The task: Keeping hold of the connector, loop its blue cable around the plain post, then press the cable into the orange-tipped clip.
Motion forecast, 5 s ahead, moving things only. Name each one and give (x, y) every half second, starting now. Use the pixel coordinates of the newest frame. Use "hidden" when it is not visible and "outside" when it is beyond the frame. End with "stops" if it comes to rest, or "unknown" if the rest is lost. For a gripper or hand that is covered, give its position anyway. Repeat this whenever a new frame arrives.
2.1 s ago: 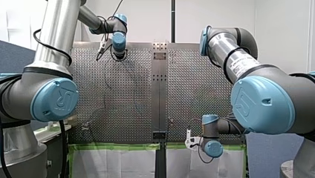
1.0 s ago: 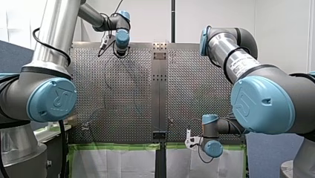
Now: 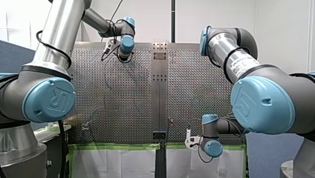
robot's left gripper: (124, 58) (124, 59) (125, 64) (125, 70) (127, 76) (128, 82) (129, 87) (130, 97) (130, 103) (135, 112) (138, 116)

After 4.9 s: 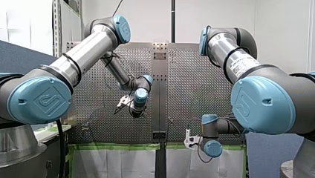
thin blue cable: (148, 123) (149, 125) (150, 126) (151, 126) (151, 126) (152, 127) stops
robot's left gripper: (137, 115) (142, 125) (146, 130) (150, 131) (151, 129) (152, 130) (156, 130) (152, 130) (152, 130) (150, 131) (154, 130)

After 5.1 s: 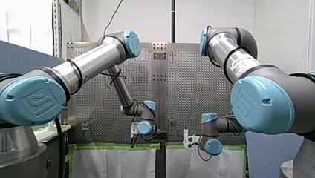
thin blue cable: (154, 128) (154, 128) (154, 128) (154, 128) (155, 128) (155, 127) (157, 125) (157, 124) (157, 124) stops
robot's left gripper: (154, 130) (155, 130) (154, 130) (155, 131) (154, 132) (154, 132) (156, 128) (157, 127) (158, 126) stops
robot's right gripper: (196, 139) (196, 139) (196, 139) (196, 139) (199, 137) (199, 135) (201, 129) (204, 129) (205, 127) stops

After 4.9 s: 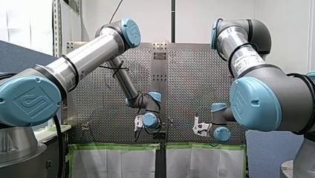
thin blue cable: (158, 122) (159, 121) (159, 120) (160, 118) (160, 118) (160, 117) stops
robot's left gripper: (158, 124) (159, 122) (160, 121) (161, 119) (159, 121) (158, 117) (157, 115) stops
robot's right gripper: (205, 127) (207, 127) (207, 125) (207, 123) (208, 120) (207, 116) (207, 114) (208, 116) (208, 113) stops

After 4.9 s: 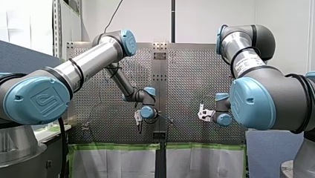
robot's left gripper: (156, 114) (155, 116) (157, 118) (159, 120) (162, 119) (162, 123) (165, 123) stops

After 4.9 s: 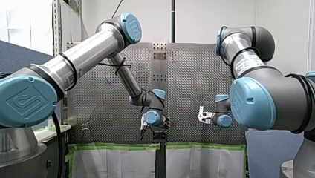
robot's left gripper: (166, 123) (165, 120) (159, 111) (151, 105) (152, 96) (151, 91) (144, 90) (138, 98) (137, 98) stops

